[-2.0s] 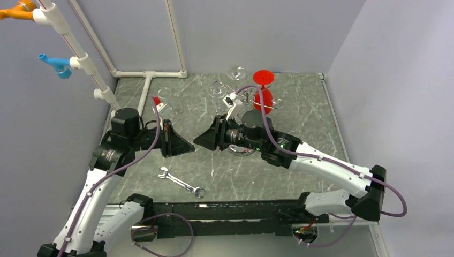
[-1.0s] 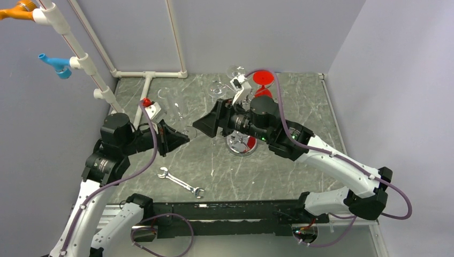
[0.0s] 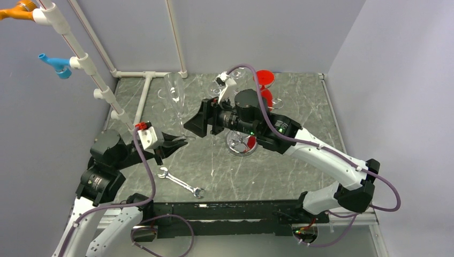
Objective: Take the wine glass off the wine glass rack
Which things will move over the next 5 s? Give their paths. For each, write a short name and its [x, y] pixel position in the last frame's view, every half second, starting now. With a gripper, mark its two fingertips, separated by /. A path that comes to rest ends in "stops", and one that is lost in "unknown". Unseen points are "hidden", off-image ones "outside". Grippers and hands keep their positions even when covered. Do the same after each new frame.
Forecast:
clear champagne flute: [177, 101] [179, 102] [179, 103] [178, 104] [174, 107] [175, 107] [180, 106] [187, 107] [193, 107] [196, 110] [195, 117]
robot's left gripper: [187, 139]/[187, 140] [188, 140]/[189, 141] [189, 142]/[189, 143] [189, 141]/[189, 142] [185, 130]/[193, 150] [183, 127]/[192, 148] [174, 120]/[189, 143] [168, 109]/[186, 128] [169, 106]/[187, 121] [173, 102]/[188, 113] [180, 100]/[193, 110]
robot's right gripper: [185, 124]/[198, 119] [180, 125]/[190, 121] [177, 125]/[182, 123] [176, 124]/[179, 123] [181, 126]/[181, 125] [185, 124]/[186, 124] [190, 123]/[191, 123] [196, 126]/[196, 125] [202, 127]/[203, 126] [207, 131]/[207, 130] [207, 136]/[207, 135]

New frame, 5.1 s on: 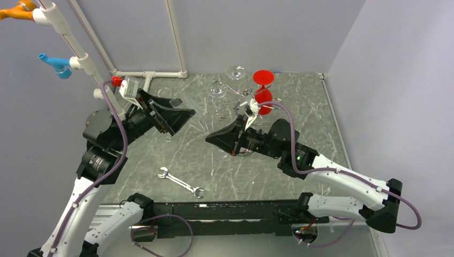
clear champagne flute: [195, 119] [191, 127] [192, 127] [194, 126] [194, 127] [194, 127] [194, 127] [193, 127] [191, 127] [185, 125] [180, 118]
robot's left gripper: [182, 100]/[194, 109] [184, 103]/[196, 113] [191, 112]/[202, 121] [193, 117]/[202, 126] [195, 119]/[201, 128] [197, 122]/[202, 130] [197, 122]/[201, 129] [196, 122]/[200, 130] [194, 121]/[199, 129] [187, 118]/[194, 126] [178, 109]/[188, 117]
robot's right gripper: [206, 137]/[207, 136] [209, 141]/[209, 140] [209, 142]/[210, 141] [210, 143]/[210, 142] [210, 144]/[211, 143] [210, 144]/[211, 143] [210, 145]/[211, 144] [209, 147]/[212, 139] [208, 152]/[214, 134] [210, 152]/[219, 129] [219, 147]/[230, 127]

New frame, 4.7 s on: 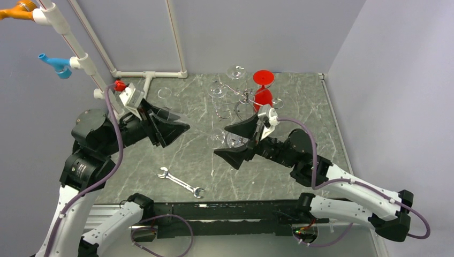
clear champagne flute: [182, 123] [179, 115] [180, 110] [186, 109] [187, 112] [187, 116] stops
robot's left gripper: [181, 114]/[190, 124] [175, 104]/[186, 111] [173, 98]/[186, 104] [178, 98]/[191, 102] [183, 106]/[195, 110] [182, 113]/[194, 116] [183, 114]/[195, 118] [183, 114]/[195, 117] [178, 110]/[196, 114] [174, 107]/[194, 111] [170, 103]/[190, 108]
robot's right gripper: [214, 149]/[224, 128] [221, 144]/[234, 126] [229, 135]/[246, 123] [251, 113]/[272, 109] [258, 112]/[279, 109] [256, 112]/[278, 110] [258, 112]/[280, 110] [259, 113]/[280, 111] [256, 113]/[278, 111] [249, 113]/[272, 110] [245, 110]/[268, 106]

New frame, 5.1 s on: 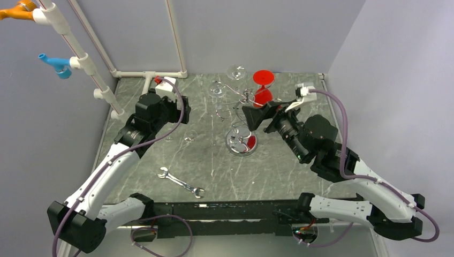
robot's right gripper: [243, 106]/[266, 102] [232, 90]/[256, 88] [218, 93]/[239, 92] [214, 89]/[233, 92] [215, 85]/[232, 91] [213, 87]/[229, 92] [212, 87]/[228, 93] [213, 86]/[228, 92] [215, 84]/[227, 89] [216, 87]/[223, 90] [219, 86]/[221, 87]

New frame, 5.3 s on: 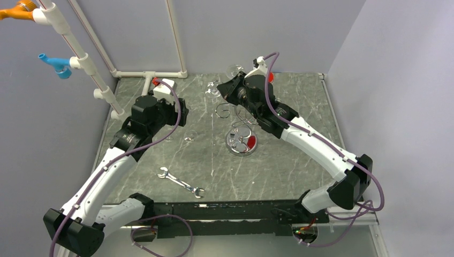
clear wine glass: [214, 93] [214, 93] [215, 93] [216, 92] [216, 91] [216, 90] [214, 88] [213, 88] [214, 87] [212, 82] [209, 80]
robot's right gripper: [219, 86]/[221, 87] [220, 87]/[222, 88] [221, 88]/[223, 89] [222, 87]/[223, 88] [221, 87]/[221, 87] [220, 85]/[221, 86] [218, 83]/[219, 84] [218, 83]/[218, 84] [220, 85]/[221, 86] [220, 77]/[221, 78] [214, 77]/[215, 78]

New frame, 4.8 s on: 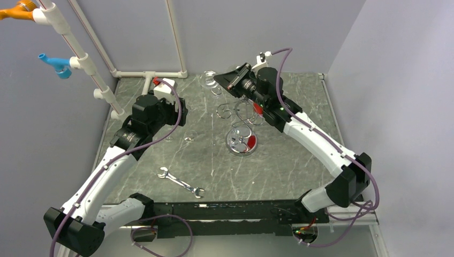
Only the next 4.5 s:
clear wine glass: [209, 80] [209, 80] [211, 80] [214, 79] [218, 78] [221, 80] [221, 84] [219, 87] [218, 89] [216, 91]
robot's right gripper: [215, 77]/[216, 78] [214, 76]/[215, 77] [217, 75]/[218, 76] [222, 73]/[223, 74] [225, 71]/[226, 72] [228, 74]/[228, 75] [227, 80]/[228, 81] [225, 82]/[226, 83] [223, 84]/[224, 85] [221, 86]/[222, 87]

